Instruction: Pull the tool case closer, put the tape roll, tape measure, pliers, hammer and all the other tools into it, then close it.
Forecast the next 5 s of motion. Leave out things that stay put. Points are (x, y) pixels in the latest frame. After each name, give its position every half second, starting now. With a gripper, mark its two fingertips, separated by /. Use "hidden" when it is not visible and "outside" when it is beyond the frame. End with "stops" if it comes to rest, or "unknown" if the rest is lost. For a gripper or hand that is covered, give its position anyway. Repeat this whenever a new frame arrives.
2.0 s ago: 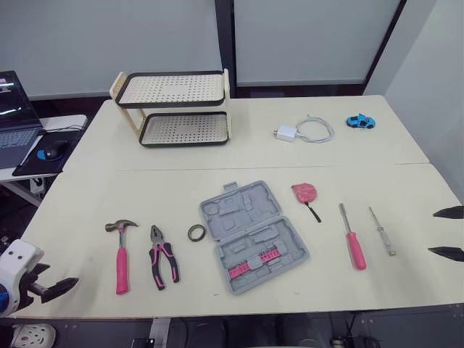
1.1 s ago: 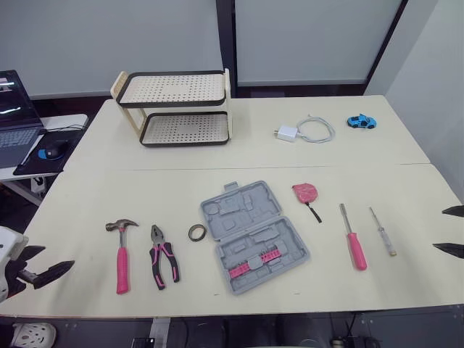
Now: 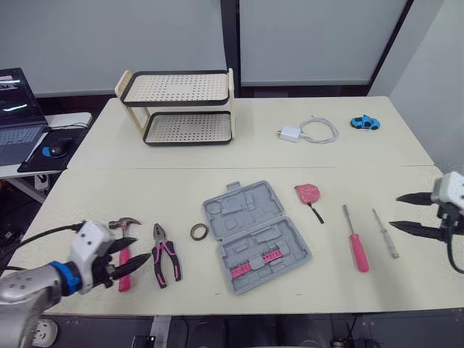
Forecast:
grey tool case: (255, 238) (255, 238) (255, 238) (255, 238) (256, 238) (262, 240) (268, 248) (272, 256) (274, 265) (275, 270) (275, 273)
left gripper: (138, 239)/(152, 254) (202, 240)/(204, 241) (215, 241)/(216, 242) (220, 239)/(221, 241) (222, 239)/(223, 240) (225, 237)/(226, 239) (231, 242)/(232, 243) (235, 248)/(236, 249) (237, 254)/(238, 255) (237, 259)/(238, 261) (236, 263)/(237, 264)
right gripper: (396, 199)/(389, 223) (327, 215)/(326, 216) (302, 210)/(302, 212) (290, 213)/(289, 214) (284, 215)/(283, 216) (290, 224)/(289, 225) (299, 238)/(298, 239) (306, 248)/(305, 250) (309, 256)/(308, 258) (310, 261)/(309, 263) (310, 265)/(309, 266)

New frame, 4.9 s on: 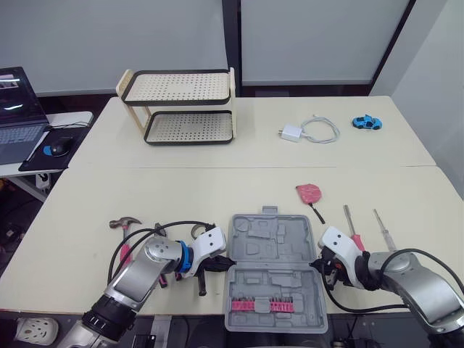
left gripper: (236, 262)/(237, 264) (236, 265)/(236, 267) (235, 266)/(236, 268) (233, 266)/(233, 268) (184, 238)/(185, 240) (114, 227)/(117, 230) (66, 255)/(81, 262) (52, 251)/(73, 270) (58, 243)/(78, 265) (63, 236)/(83, 259) (115, 219)/(129, 247)
right gripper: (310, 264)/(309, 265) (310, 268)/(309, 269) (309, 268)/(308, 269) (316, 265)/(315, 267) (364, 246)/(363, 248) (427, 238)/(425, 241) (457, 247)/(453, 259) (461, 237)/(453, 272) (457, 232)/(449, 268) (453, 228)/(445, 263) (377, 215)/(371, 254)

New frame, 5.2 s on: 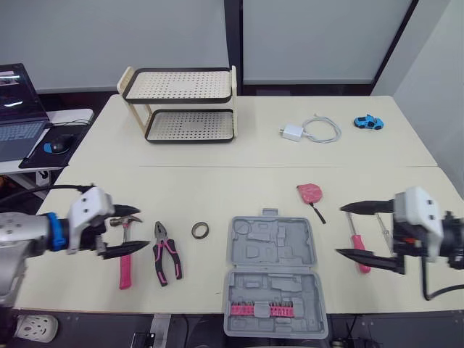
black tape roll: (199, 231) (199, 231) (200, 231) (200, 230) (205, 225) (225, 215) (240, 225) stops
left gripper: (141, 211)/(151, 242) (191, 222)/(191, 247) (195, 225)/(196, 243) (200, 228)/(201, 238) (208, 226)/(210, 229) (230, 218)/(232, 221) (245, 227)/(246, 231) (245, 227)/(248, 233) (243, 221)/(247, 233) (240, 214)/(247, 234) (244, 215)/(250, 234)
right gripper: (339, 209)/(335, 250) (289, 216)/(283, 257) (286, 218)/(279, 258) (283, 219)/(276, 260) (282, 221)/(274, 261) (286, 223)/(277, 261) (288, 226)/(277, 262) stops

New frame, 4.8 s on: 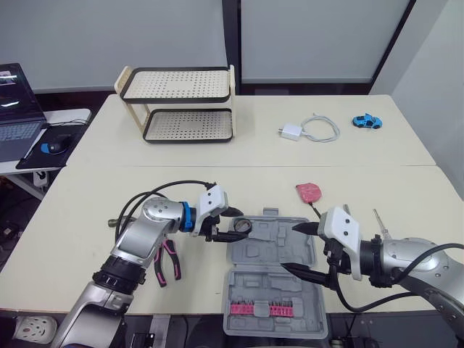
left gripper: (244, 214)/(249, 236) (246, 217)/(251, 231) (252, 217)/(254, 231) (253, 221)/(254, 228) (251, 225)/(251, 231) (239, 212)/(241, 219) (131, 214)/(137, 219) (54, 248)/(82, 250) (40, 259)/(73, 266) (51, 255)/(75, 272) (104, 217)/(123, 242)
right gripper: (291, 228)/(280, 264) (291, 225)/(279, 260) (290, 224)/(278, 260) (290, 224)/(278, 259) (290, 224)/(278, 259) (289, 221)/(276, 257) (388, 210)/(362, 236) (453, 226)/(435, 253) (459, 239)/(439, 265) (450, 233)/(435, 265) (428, 226)/(412, 258)

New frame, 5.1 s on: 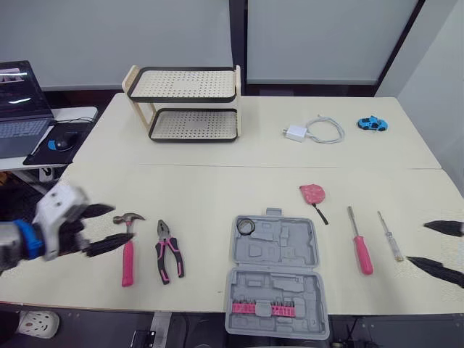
pink tape measure: (309, 194) (309, 194) (309, 194) (309, 194) (309, 194) (327, 220) (334, 246) (336, 264) (336, 271) (336, 277) (336, 279)
left gripper: (116, 208)/(135, 234) (198, 201)/(206, 235) (221, 201)/(226, 237) (230, 204)/(233, 241) (231, 207)/(235, 243) (233, 220)/(235, 259) (235, 232)/(231, 273) (239, 232)/(235, 274) (242, 233)/(237, 275) (245, 233)/(240, 275) (246, 235)/(242, 278)
right gripper: (423, 225)/(406, 257) (339, 219)/(333, 226) (320, 216)/(316, 217) (318, 212)/(312, 215) (317, 212)/(315, 214) (337, 240)/(335, 241) (339, 267)/(337, 269) (339, 286)/(337, 287) (339, 293)/(336, 295) (339, 298)/(335, 301) (340, 287)/(336, 303)

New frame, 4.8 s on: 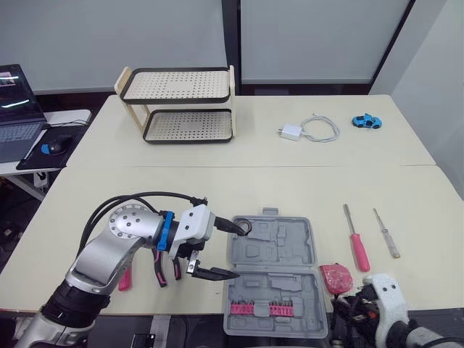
pink tape measure: (336, 279) (336, 279) (336, 279) (336, 279) (336, 279) (342, 277) (351, 267) (342, 255) (321, 243) (299, 232) (298, 233)
left gripper: (246, 233)/(241, 276) (247, 236)/(243, 281) (248, 239)/(244, 285) (248, 240)/(245, 287) (249, 241)/(245, 288) (249, 241)/(245, 287) (246, 238)/(243, 284) (241, 234)/(240, 277) (235, 229)/(237, 270) (230, 224)/(233, 262) (231, 225)/(235, 264)
right gripper: (341, 294)/(332, 304) (340, 275)/(343, 302) (339, 260)/(350, 299) (335, 260)/(347, 298) (332, 261)/(342, 296) (335, 262)/(342, 293) (344, 254)/(349, 283) (336, 242)/(340, 270) (315, 232)/(319, 257) (295, 222)/(299, 244) (294, 223)/(297, 245)

